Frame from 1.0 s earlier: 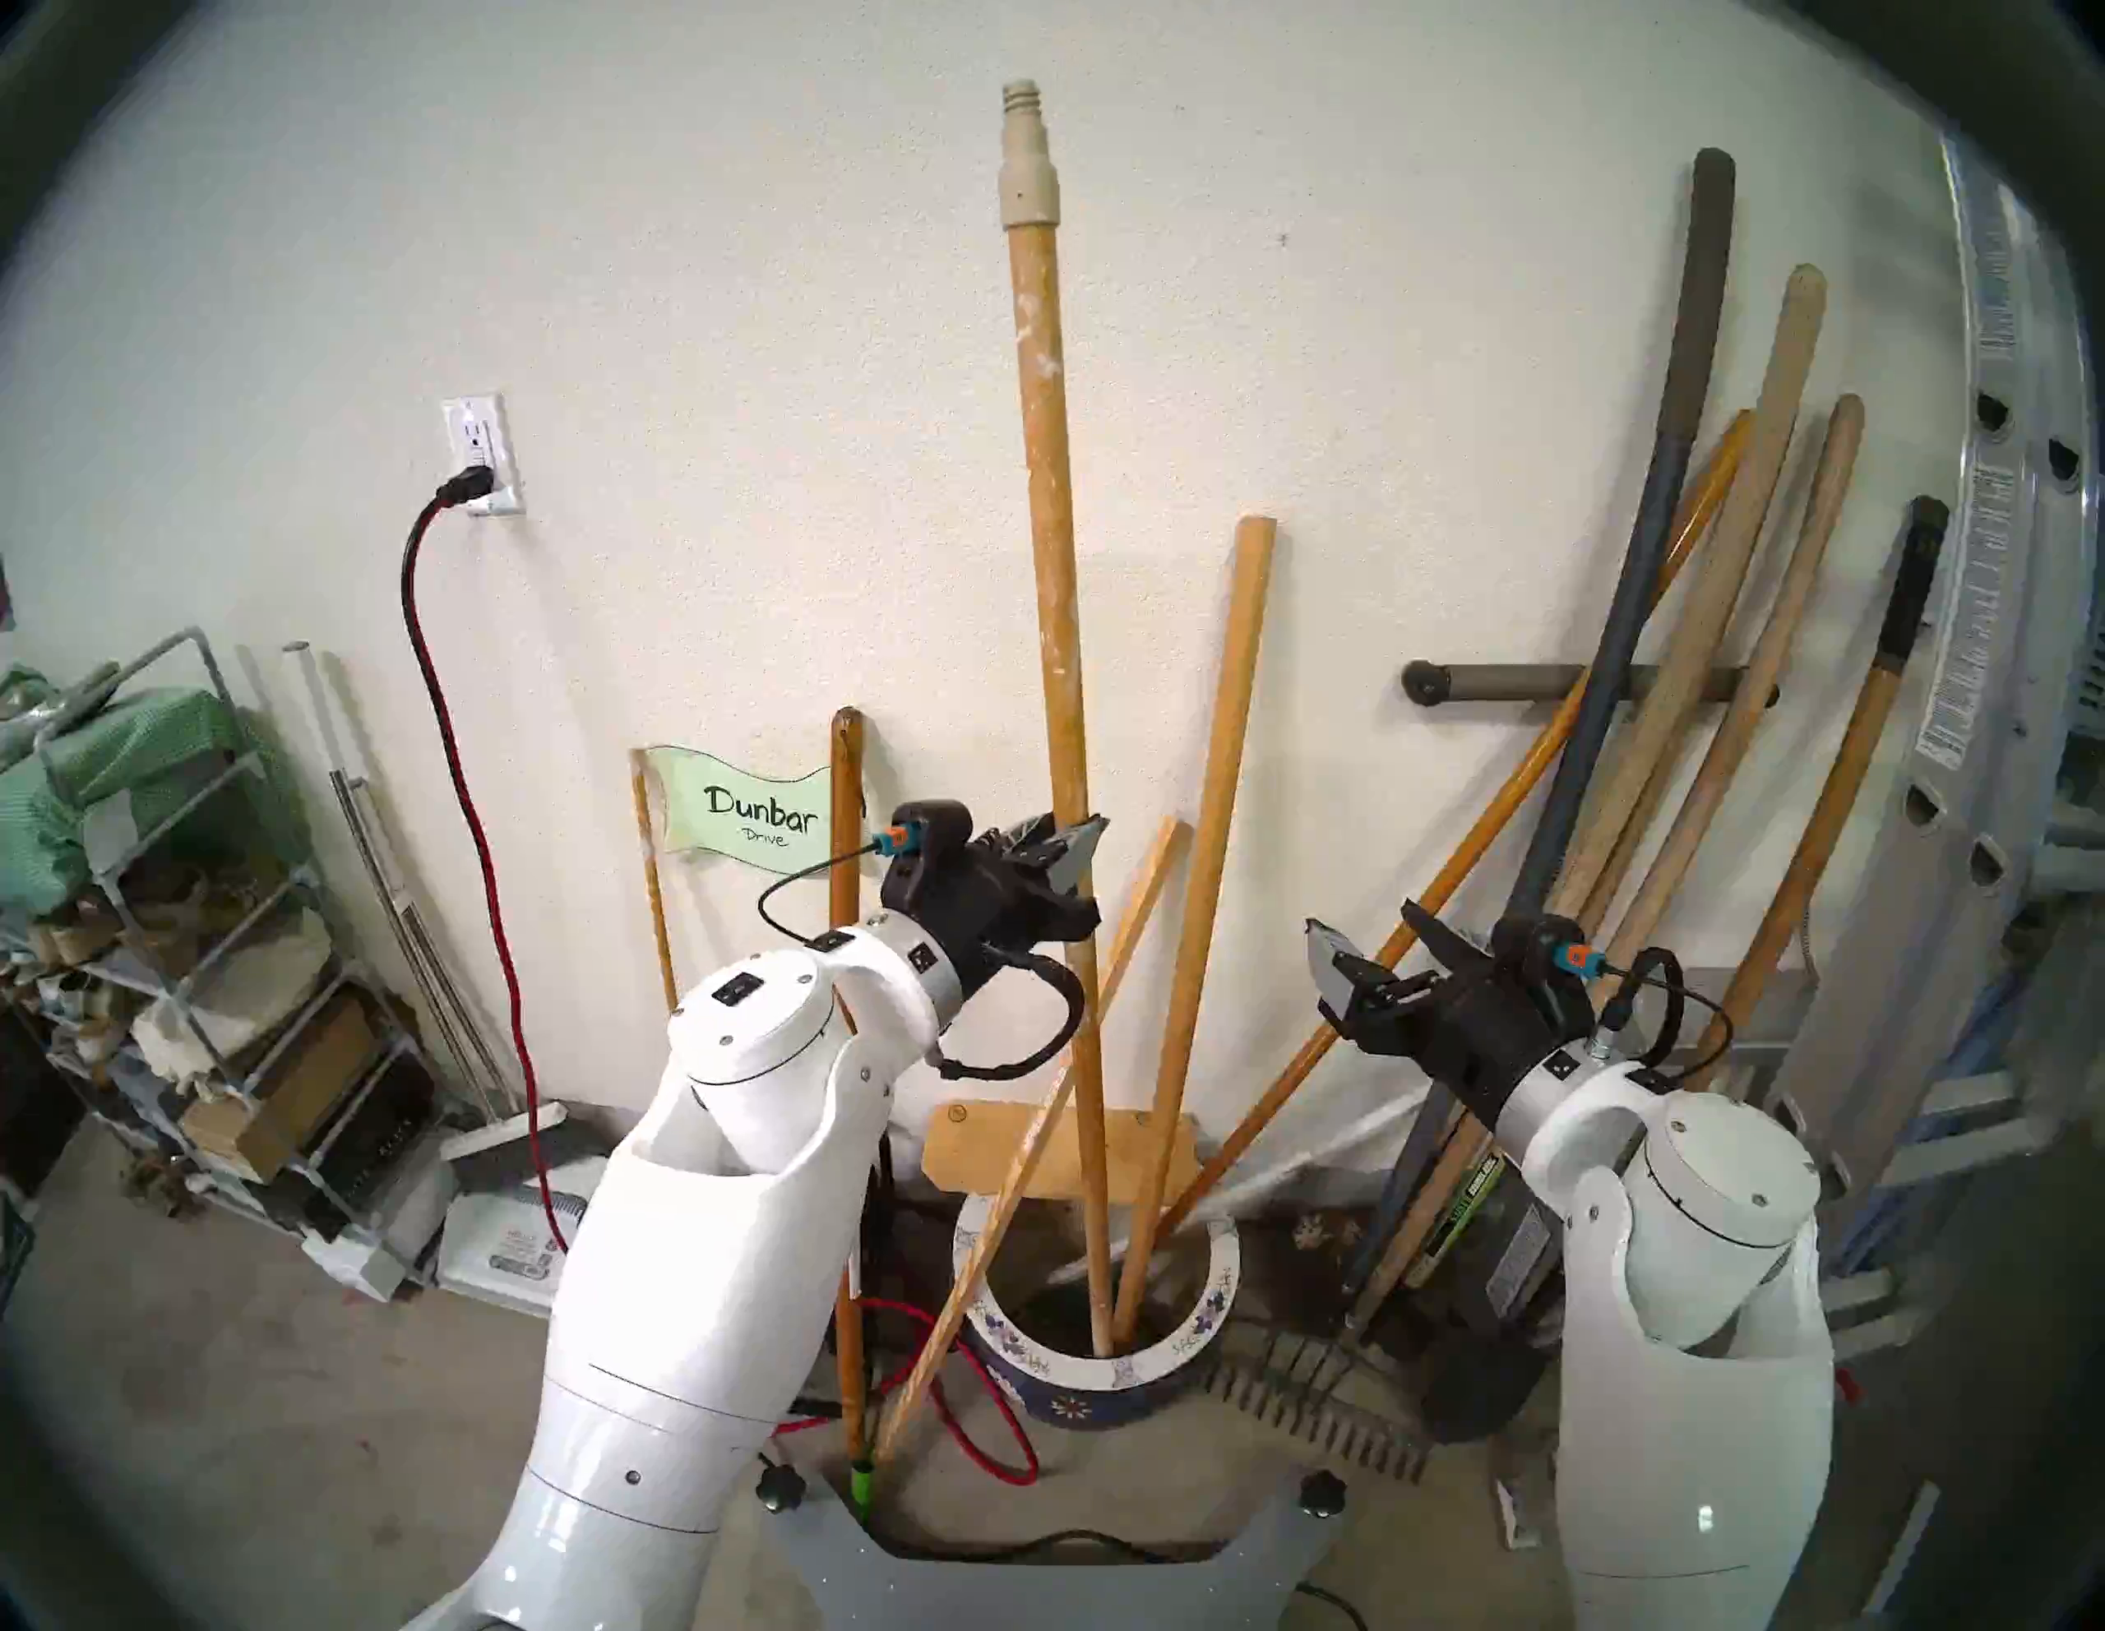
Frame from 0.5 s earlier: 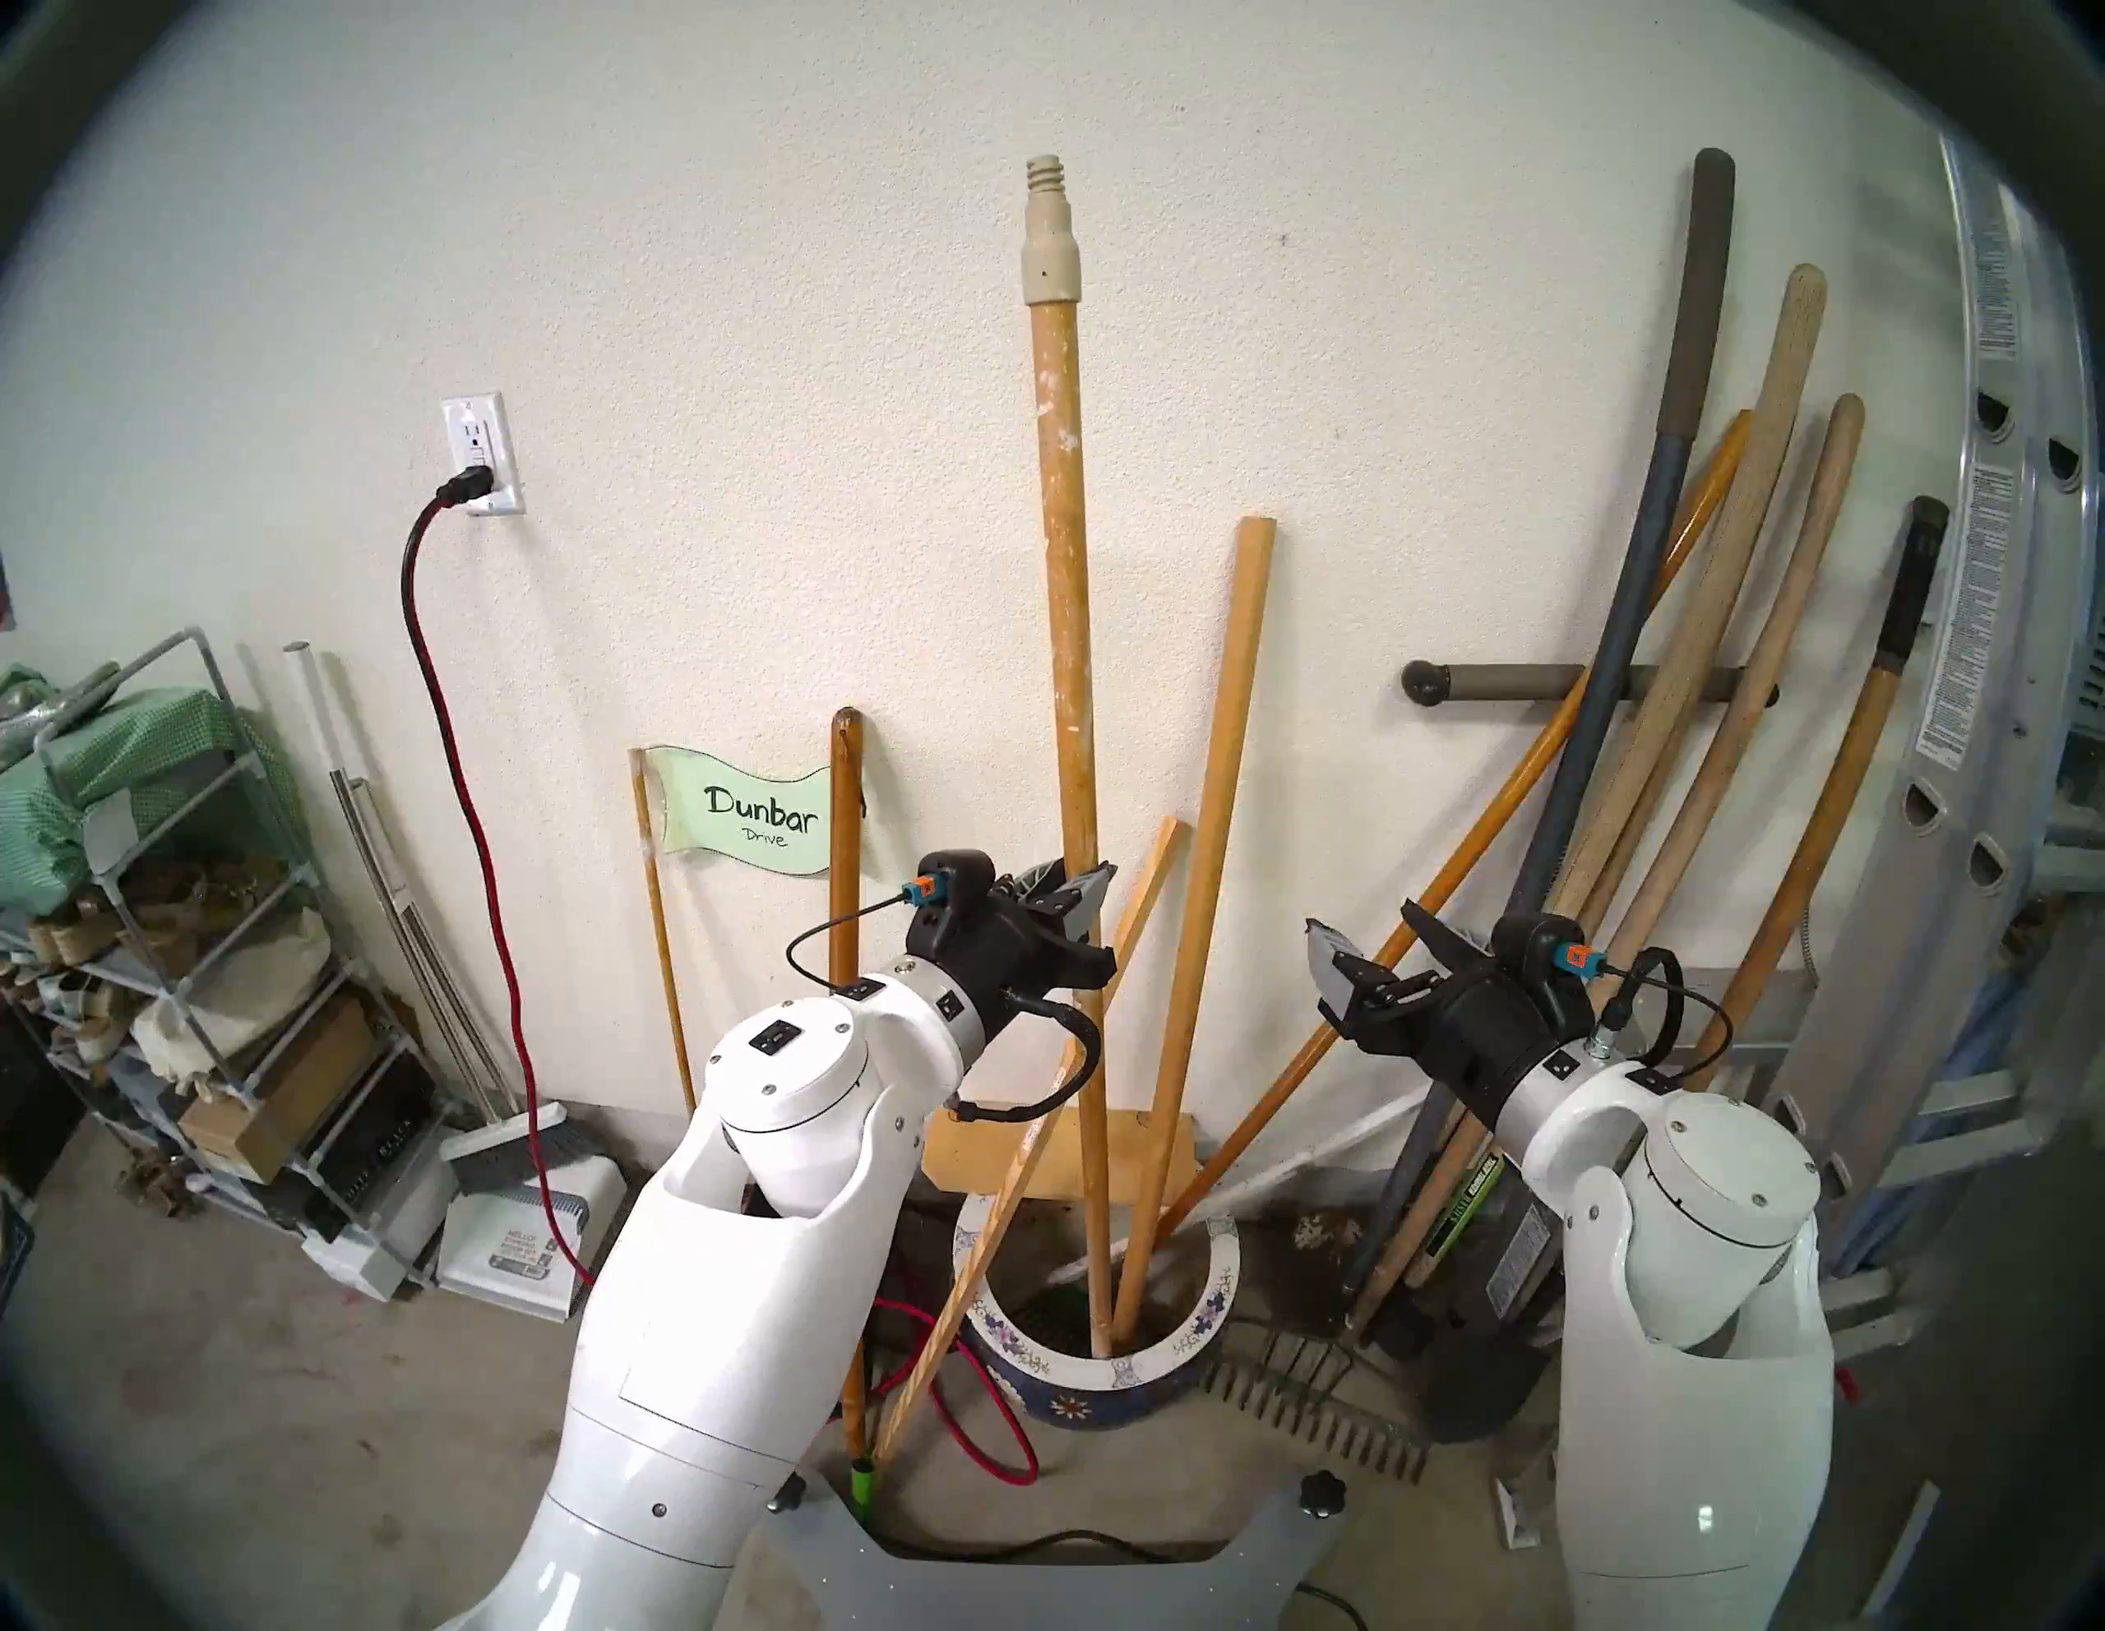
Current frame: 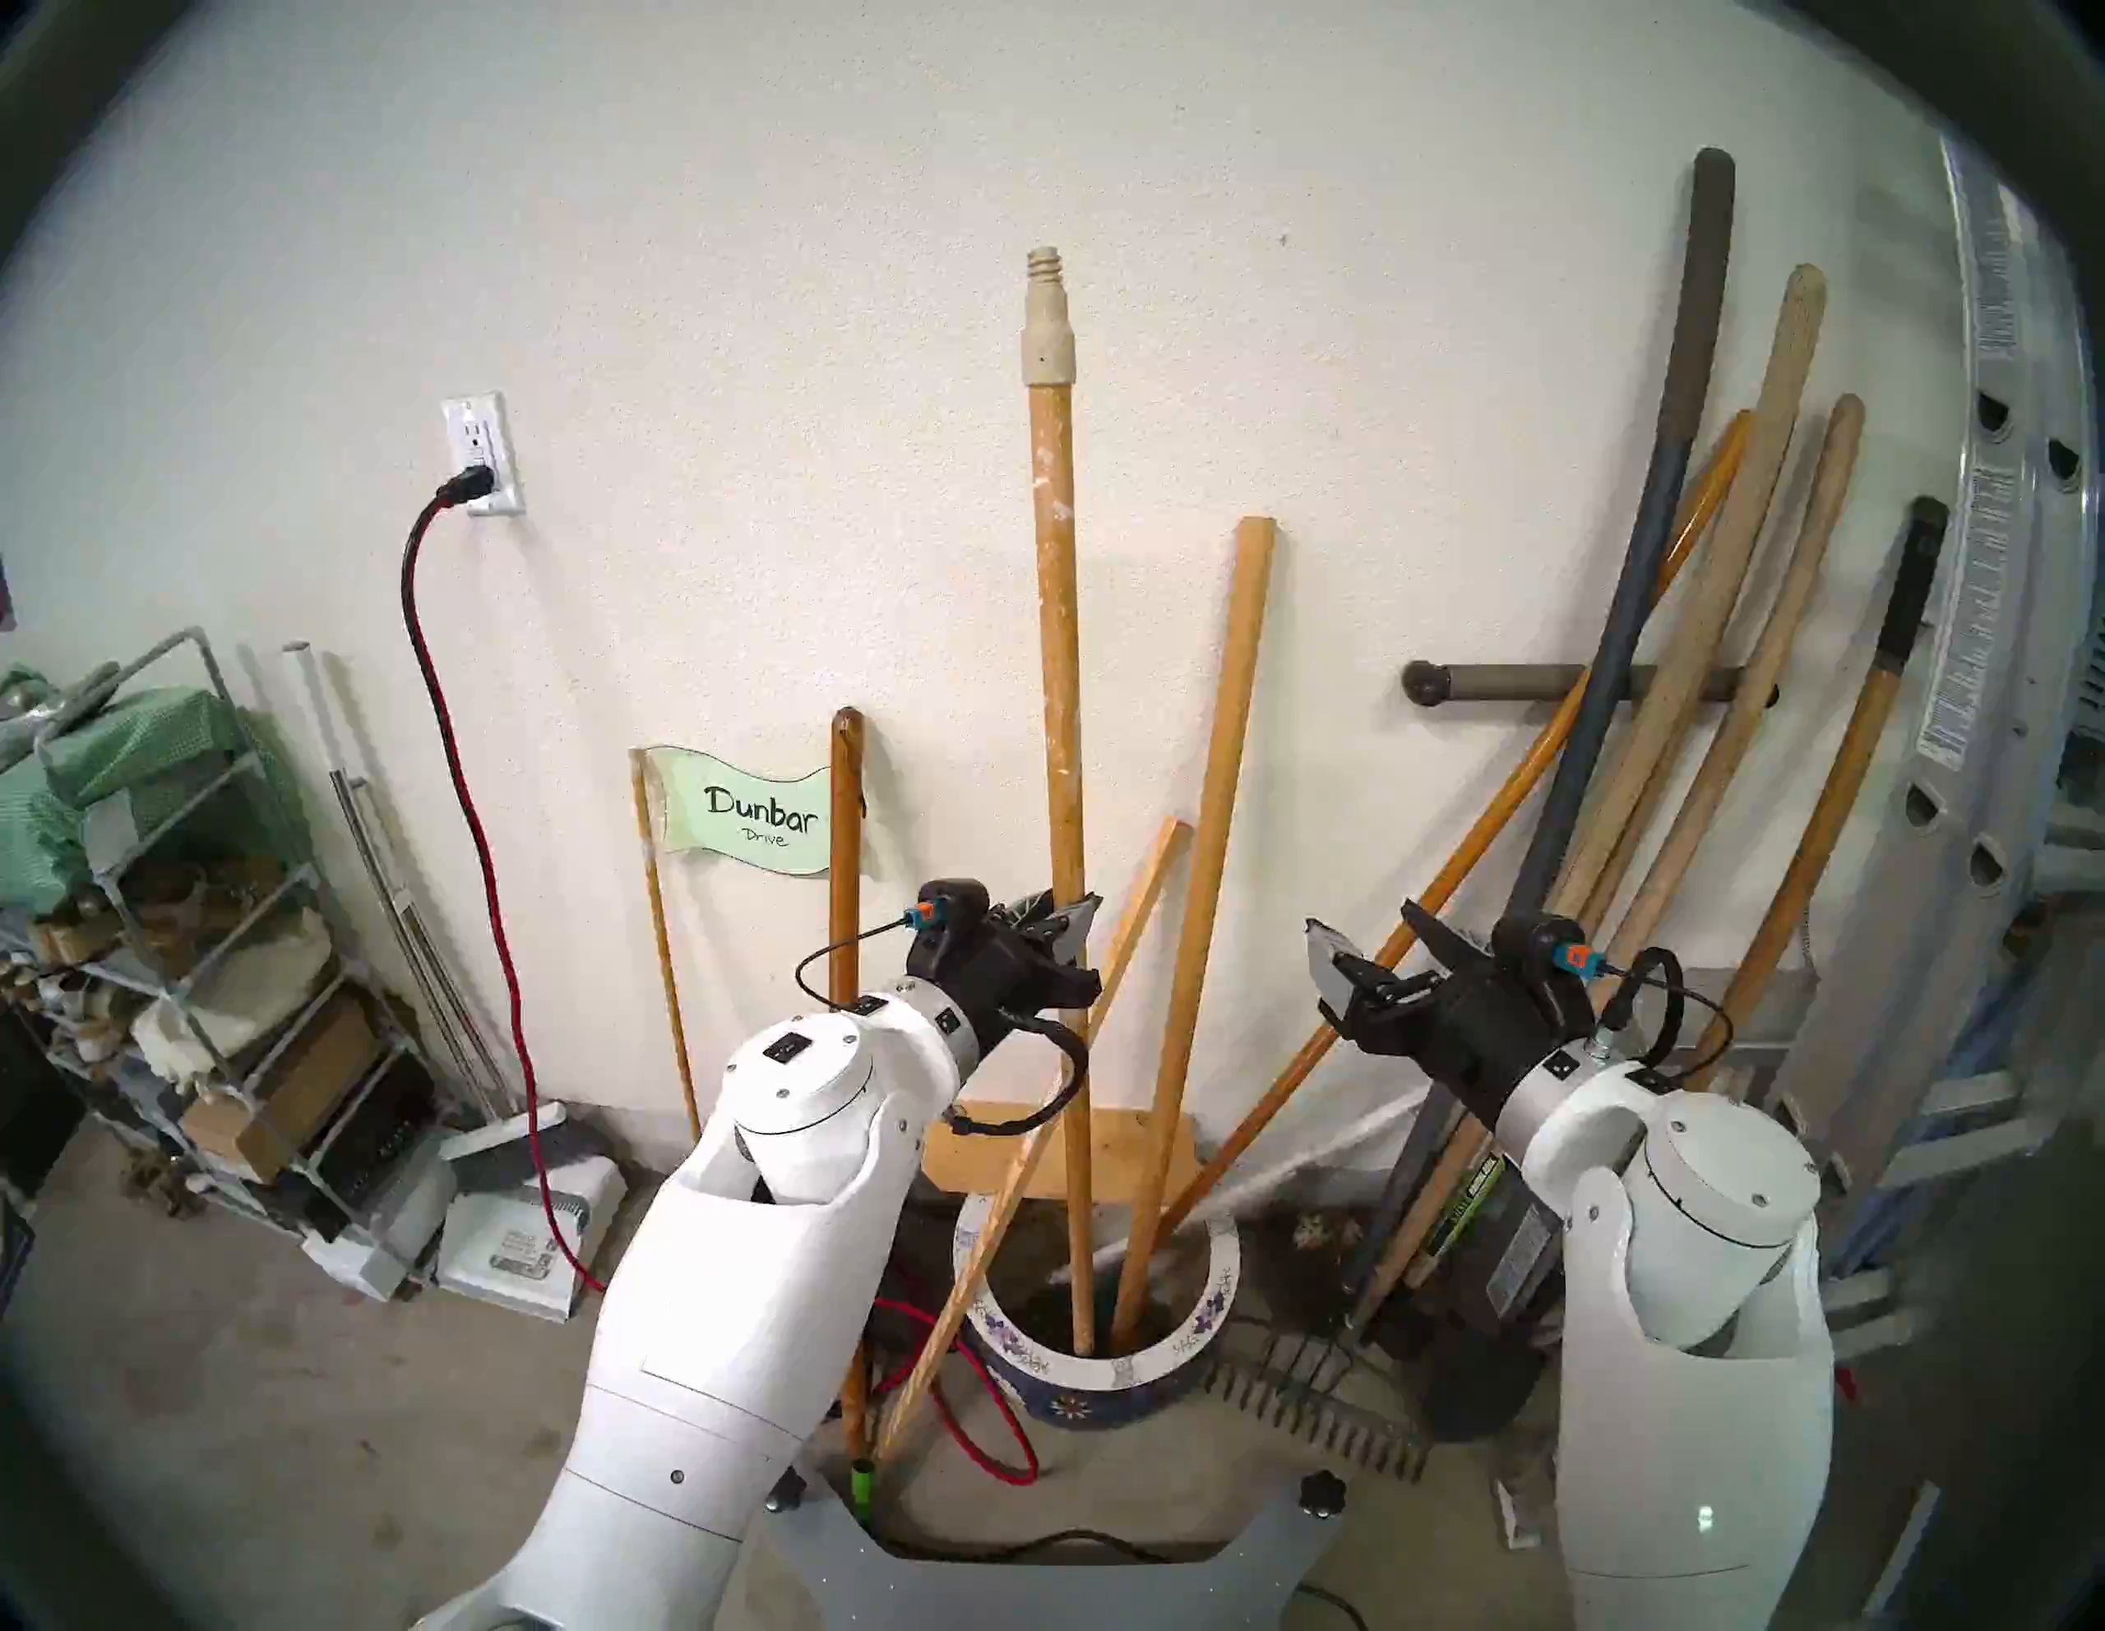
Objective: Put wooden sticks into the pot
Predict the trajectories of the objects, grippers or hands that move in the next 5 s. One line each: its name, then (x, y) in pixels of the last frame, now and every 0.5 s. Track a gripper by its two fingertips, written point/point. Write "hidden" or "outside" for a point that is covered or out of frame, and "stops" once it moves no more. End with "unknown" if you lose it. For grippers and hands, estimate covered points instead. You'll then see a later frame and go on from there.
wooden stick with threaded beige tip: (1062, 802) (1062, 830) (1062, 858) (1066, 865) (1066, 868) (1096, 868) (1113, 868) (1117, 868) (1121, 868) (1129, 868) (1148, 871)
robot's left gripper: (1071, 887)/(1091, 890) (1069, 918)/(1088, 921) (1068, 908)/(1086, 911) (1073, 886)/(1090, 889) (1070, 869)/(1086, 871) (1097, 862)/(1114, 865) (1116, 858)/(1132, 861) (1117, 857)/(1134, 860) (1108, 853)/(1176, 864) (1128, 845)/(1198, 858) (1136, 845)/(1207, 863)

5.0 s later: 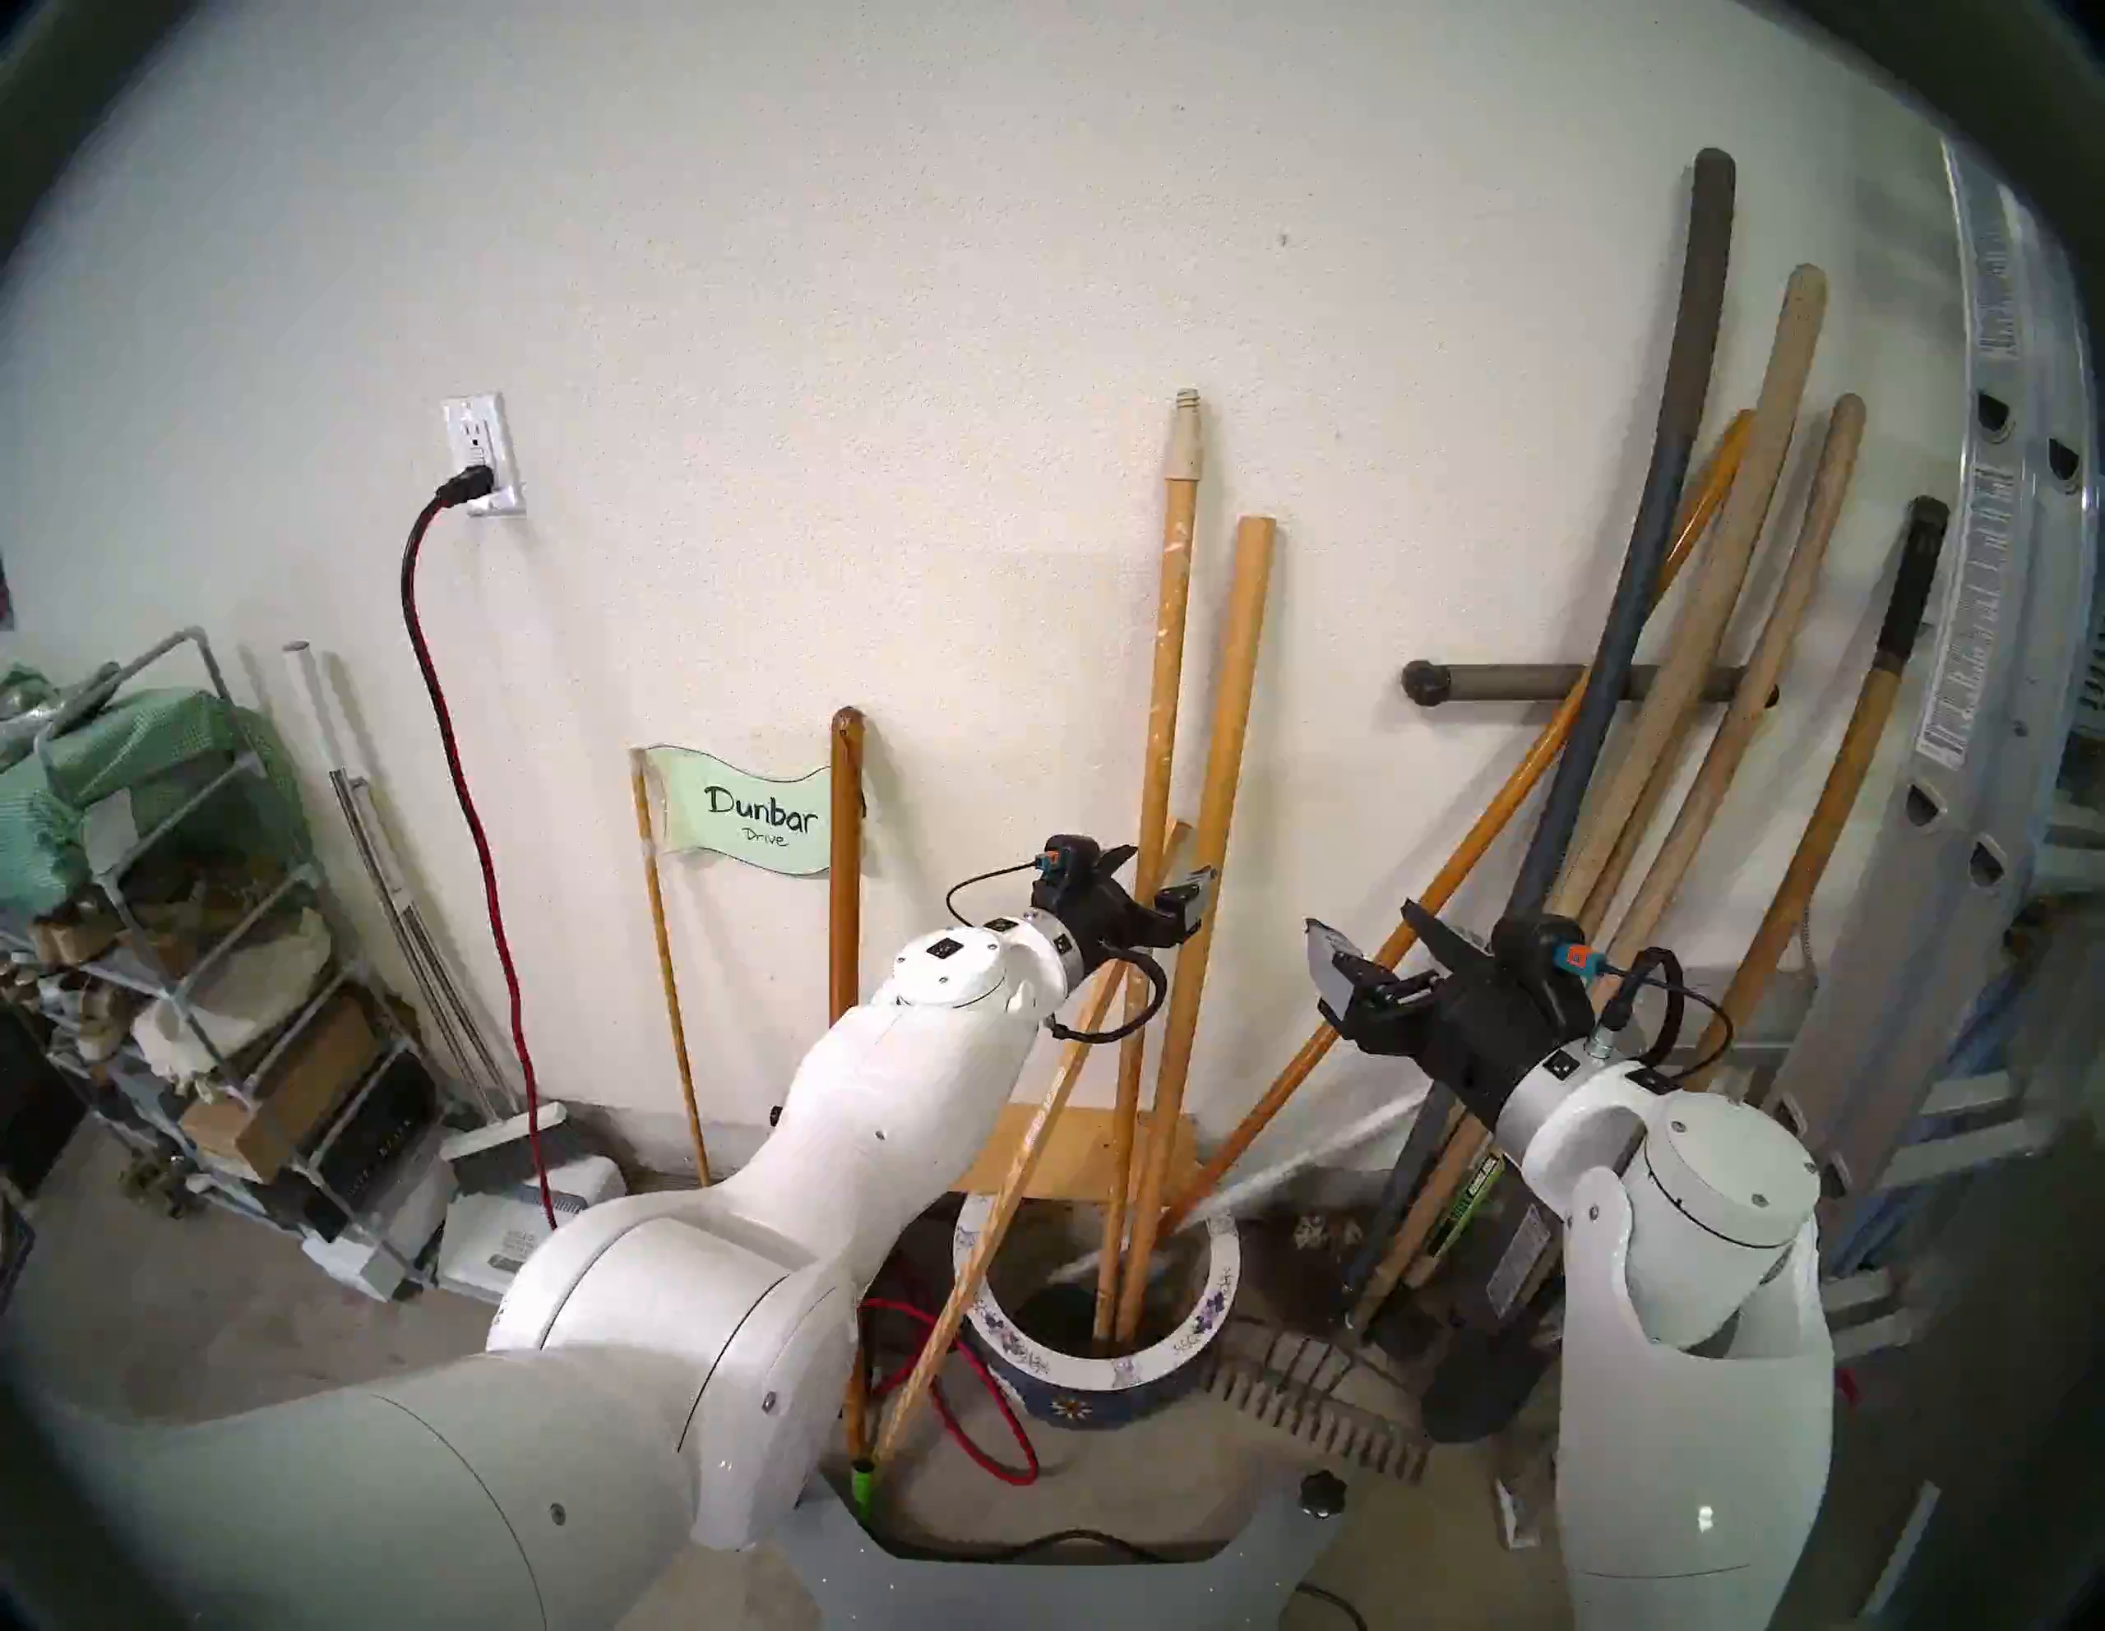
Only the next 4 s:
robot's left gripper: (1136, 845)/(1207, 863) (1112, 853)/(1187, 871) (1130, 844)/(1208, 860) (1120, 858)/(1203, 876) (1090, 876)/(1181, 897) (1030, 908)/(1129, 927) (986, 959)/(1089, 974) stops

